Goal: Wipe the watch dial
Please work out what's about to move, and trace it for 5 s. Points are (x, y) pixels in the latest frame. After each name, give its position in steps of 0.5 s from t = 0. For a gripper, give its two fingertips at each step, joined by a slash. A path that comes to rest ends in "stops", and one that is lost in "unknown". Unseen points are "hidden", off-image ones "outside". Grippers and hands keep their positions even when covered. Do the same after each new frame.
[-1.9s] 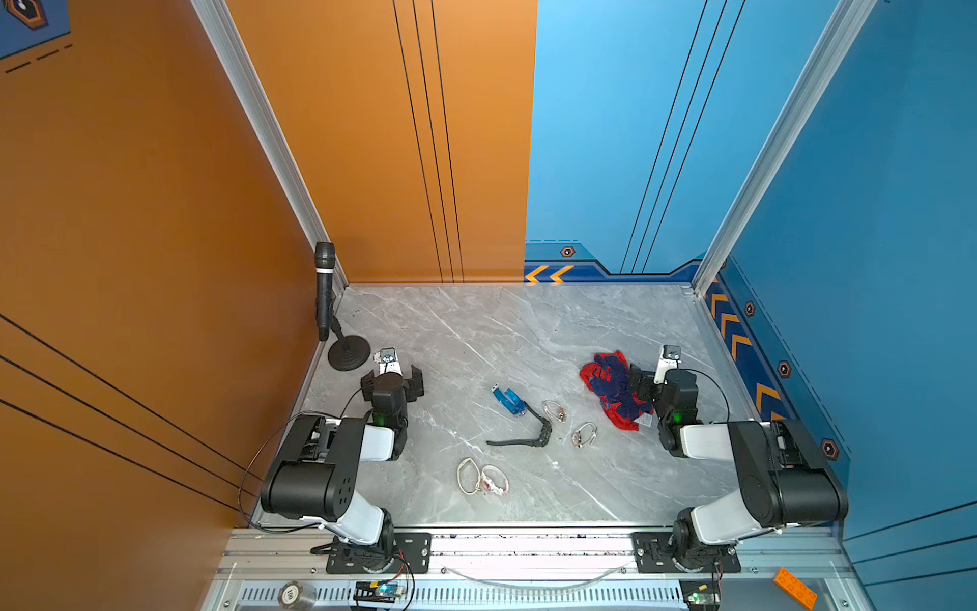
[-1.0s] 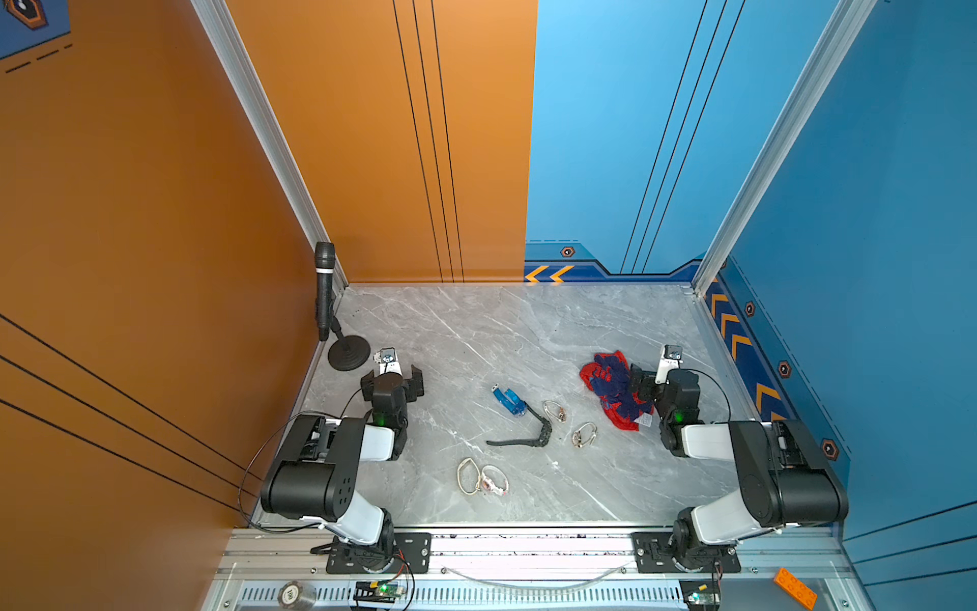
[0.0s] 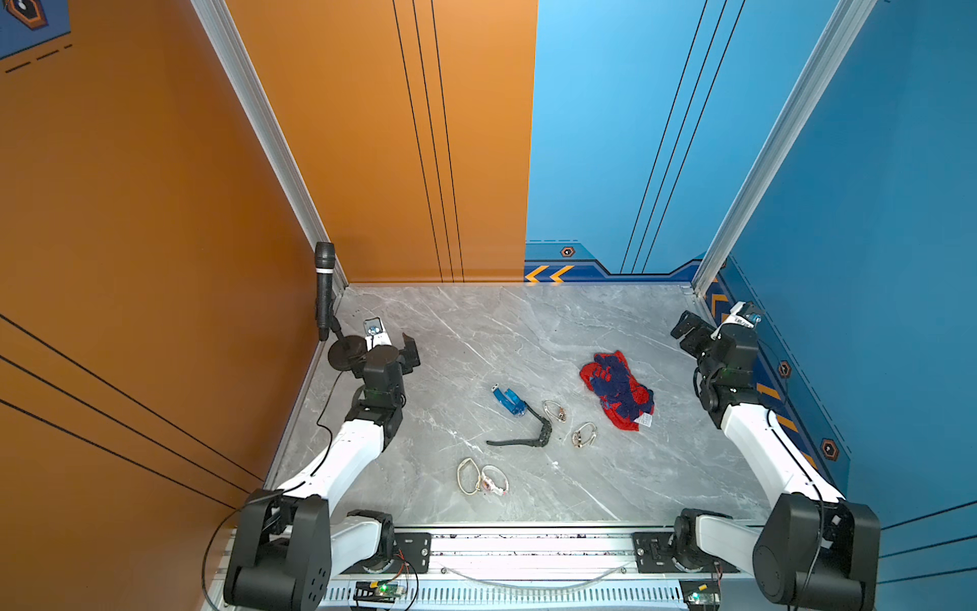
robot's left gripper: (365, 345)/(404, 335) (473, 375)/(507, 383) (497, 410)/(521, 414) (514, 406)/(531, 408) (516, 403)/(527, 403) (523, 400)/(530, 400) (527, 398)/(530, 398) (524, 404)/(533, 405) (527, 403)/(535, 405) (525, 407)/(531, 409) (526, 408)/(528, 409)
robot's right gripper: (684, 313)/(718, 336) (599, 352)/(633, 362) (595, 364)/(628, 373) (595, 367)/(627, 377) stops

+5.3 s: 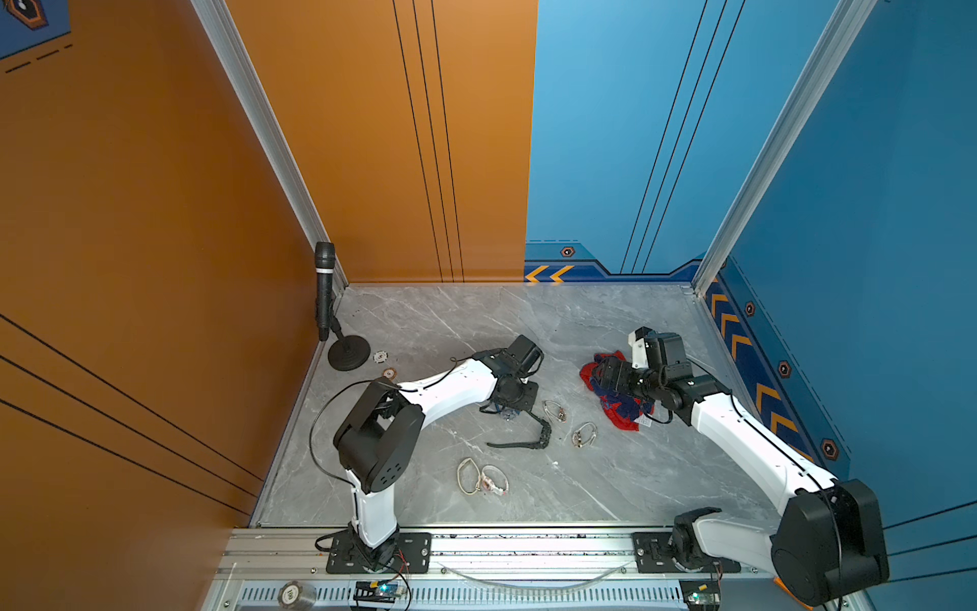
blue watch: (510, 405) (505, 386) (504, 385) (505, 380) (504, 380) (503, 380) (515, 368) (533, 358) (546, 355) (552, 346) (555, 343)
red and blue cloth: (617, 390) (617, 390) (617, 390) (617, 391) (617, 392) (616, 384) (600, 371) (583, 365) (574, 376) (565, 380) (563, 380)
robot's left gripper: (521, 399)/(524, 400) (515, 373)/(517, 373) (510, 373)/(511, 372) (509, 366)/(510, 364) (508, 365)/(509, 364) (506, 367)/(507, 365) (521, 351)/(521, 350) (533, 344)/(533, 342) (549, 342)/(549, 341) (553, 337)/(553, 336) (556, 334)/(556, 332)
robot's right gripper: (594, 372)/(625, 381) (589, 369)/(620, 377) (602, 359)/(635, 368) (598, 374)/(629, 381) (599, 378)/(613, 379) (610, 361)/(611, 362) (610, 341)/(611, 342) (600, 342)/(601, 342) (582, 356)/(583, 356) (562, 368)/(563, 369) (564, 363)/(565, 363)

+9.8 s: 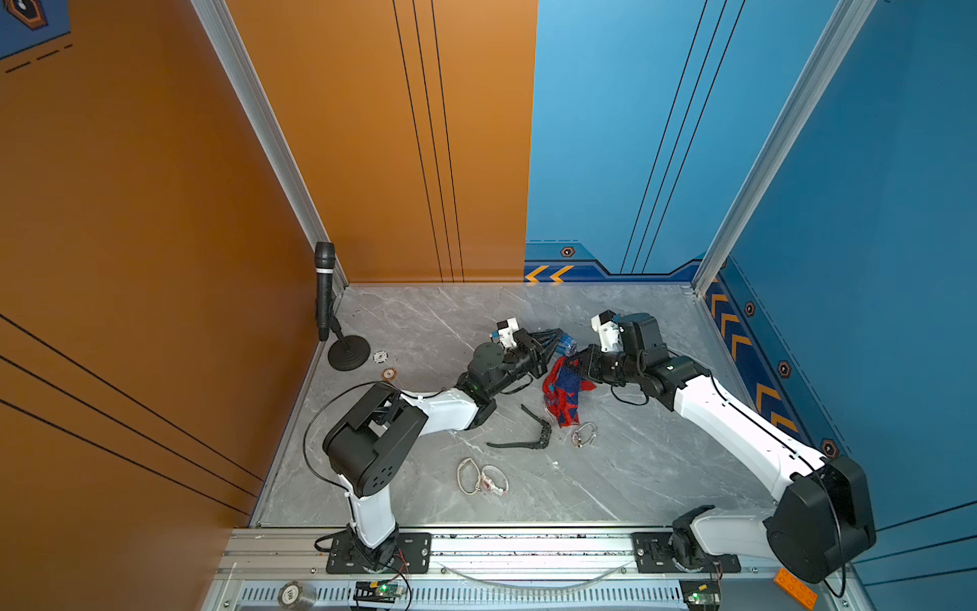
blue watch: (563, 345) (565, 350) (549, 355) (501, 374) (483, 391) (485, 393) (487, 394) (485, 393) (485, 393) (502, 375) (532, 345)
red and blue cloth: (565, 390) (567, 389) (569, 388) (572, 389) (572, 390) (572, 390) (571, 388) (571, 388) (570, 388) (564, 381) (553, 374)
robot's left gripper: (563, 334)/(563, 334) (563, 339)/(563, 339) (559, 334)/(559, 333) (504, 363)/(505, 363) (490, 383)/(490, 383) (487, 388)/(497, 382) (493, 393)/(505, 391) (494, 391)/(501, 391) (496, 392)/(498, 392) (509, 367)/(510, 366) (546, 336)/(546, 335)
robot's right gripper: (568, 363)/(569, 363) (579, 357)/(580, 358) (575, 363)/(576, 363) (584, 363)/(585, 363) (583, 364)/(584, 364) (584, 363)/(585, 363) (581, 361)/(582, 361) (581, 361)/(582, 361) (581, 361)/(582, 361) (571, 359)/(572, 359) (554, 349)/(555, 349)

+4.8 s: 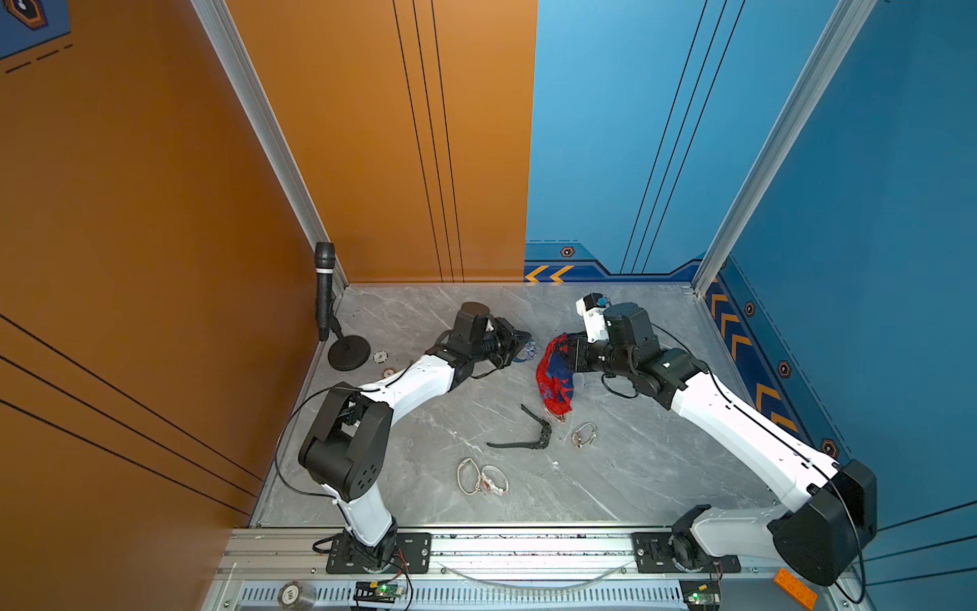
blue watch: (525, 348) (544, 339) (545, 338) (543, 333) stops
robot's left gripper: (531, 338)/(532, 337) (547, 330)/(548, 329) (546, 324)/(546, 323) (545, 316)/(545, 315) (547, 321)/(547, 320) stops

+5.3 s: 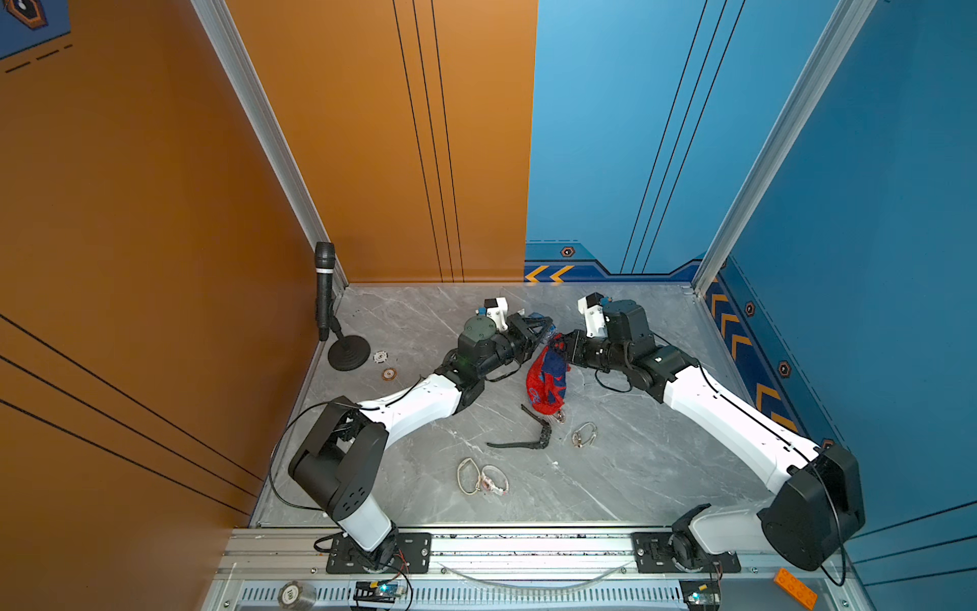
blue watch: (542, 327) (542, 328) (540, 330) (542, 329) (544, 327) (546, 331) (549, 329) (552, 326) (520, 341) (491, 357) (466, 373)
red and blue cloth: (548, 374) (551, 371) (548, 370) (548, 370) (548, 371) (547, 376) (552, 376) (578, 368) (582, 368) stops
robot's left gripper: (552, 323)/(552, 322) (552, 325)/(552, 324) (550, 326)/(551, 325) (548, 327)/(548, 326) (549, 321)/(549, 319) (548, 323)/(548, 322) (550, 320)/(550, 319) (559, 316)/(558, 315) (527, 326)/(527, 325) (486, 346)/(487, 345) (475, 369)/(476, 369)
robot's right gripper: (553, 345)/(554, 345) (554, 337)/(555, 338) (553, 338)/(554, 338) (554, 343)/(555, 343) (553, 339)/(554, 339) (559, 348)/(560, 348) (562, 345)/(563, 345) (594, 338)/(595, 338) (597, 338)/(598, 338) (603, 345)/(604, 345) (602, 345)/(603, 345)

